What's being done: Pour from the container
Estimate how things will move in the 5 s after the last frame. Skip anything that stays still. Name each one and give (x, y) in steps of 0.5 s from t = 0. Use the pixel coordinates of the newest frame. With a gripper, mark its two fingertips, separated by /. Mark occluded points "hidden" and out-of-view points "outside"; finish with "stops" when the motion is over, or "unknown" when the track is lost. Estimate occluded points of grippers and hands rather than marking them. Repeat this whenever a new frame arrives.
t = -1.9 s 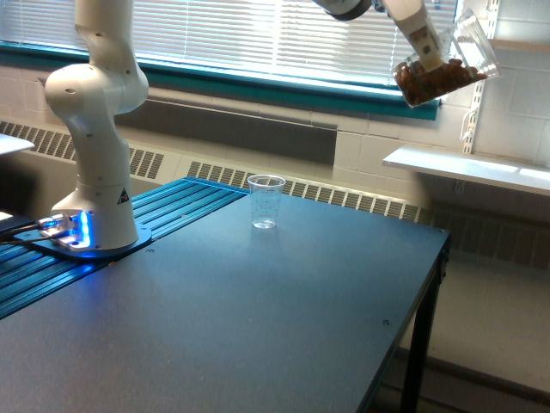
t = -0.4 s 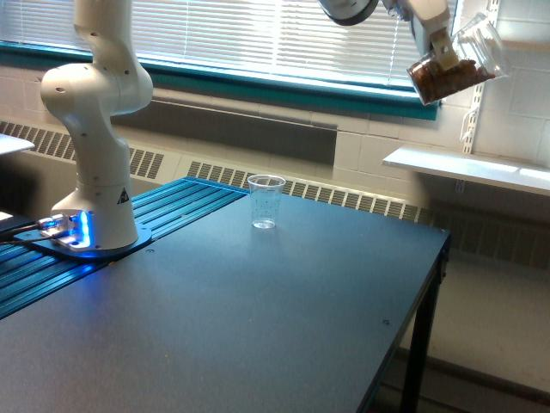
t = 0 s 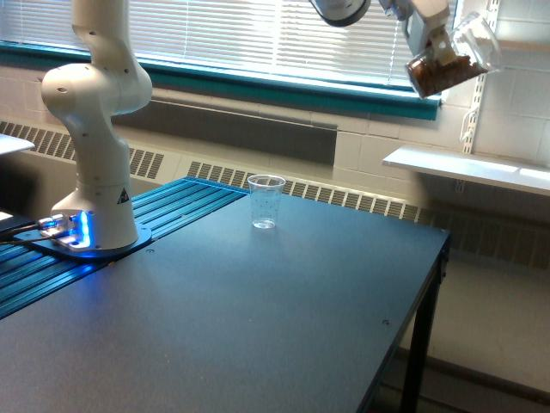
clear plastic container: (455, 57) (433, 60) (412, 75) (410, 76) (407, 81) (400, 84) (380, 91) (353, 97) (333, 102) (324, 103) (308, 108)
brown almonds: (441, 76) (422, 77) (404, 90) (402, 90) (398, 94) (392, 97) (371, 103) (342, 109) (324, 114) (314, 114) (298, 119)
gripper: (449, 72)/(448, 73) (427, 73)/(426, 74) (406, 88)/(405, 89) (404, 88)/(402, 89) (404, 93)/(402, 94) (400, 93)/(398, 95) (377, 99)/(374, 100) (348, 108)/(346, 109) (329, 110)/(327, 110) (320, 113)/(318, 114) (306, 112)/(304, 112)

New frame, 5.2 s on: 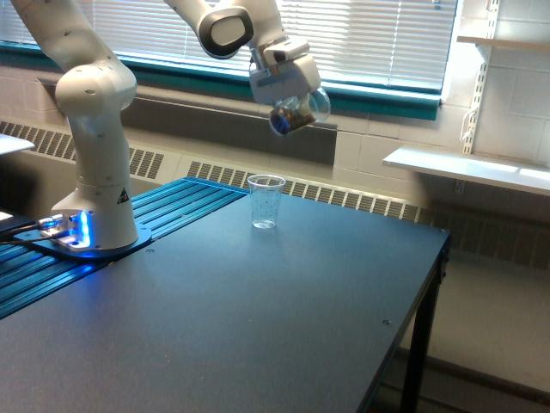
clear plastic container: (301, 110) (291, 118) (283, 120) (275, 121) (269, 121) (266, 124) (262, 128) (256, 132) (252, 133) (247, 139) (242, 147)
brown almonds: (290, 121) (281, 129) (273, 130) (265, 131) (260, 130) (256, 132) (252, 136) (246, 139) (241, 140) (236, 145) (231, 154)
gripper: (298, 118)/(296, 118) (287, 128)/(285, 128) (280, 129)/(277, 129) (271, 129)/(269, 130) (267, 127)/(265, 128) (263, 131)/(261, 131) (258, 136)/(256, 135) (253, 137)/(251, 137) (248, 139)/(246, 139) (243, 144)/(241, 143) (238, 155)/(236, 154)

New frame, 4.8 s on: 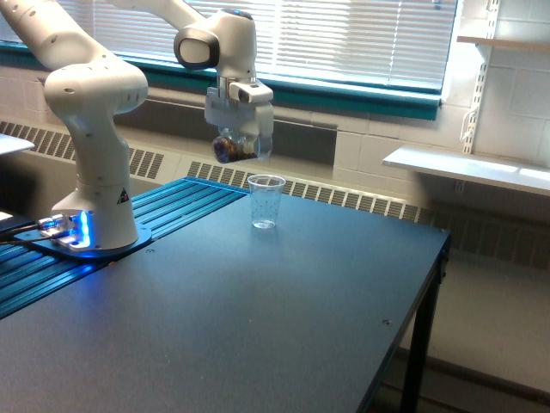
clear plastic container: (243, 145) (240, 151) (237, 153) (234, 155) (232, 159) (231, 163) (233, 165) (240, 166) (247, 166) (255, 162) (258, 160)
brown almonds: (233, 151) (229, 158) (226, 161) (224, 163) (221, 167) (220, 172) (223, 173) (230, 175) (238, 175) (245, 174) (251, 177)
gripper: (239, 151)/(237, 150) (236, 158)/(234, 157) (233, 158)/(230, 157) (229, 161)/(226, 160) (228, 166)/(225, 165) (227, 171)/(224, 170) (230, 172)/(228, 171) (237, 173)/(234, 172) (245, 173)/(242, 172) (252, 170)/(249, 169) (253, 167)/(251, 166)

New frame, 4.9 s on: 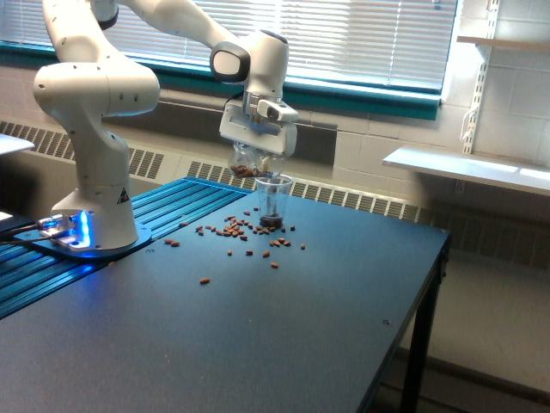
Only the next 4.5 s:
brown almonds: (249, 175) (256, 188) (263, 202) (269, 214) stops

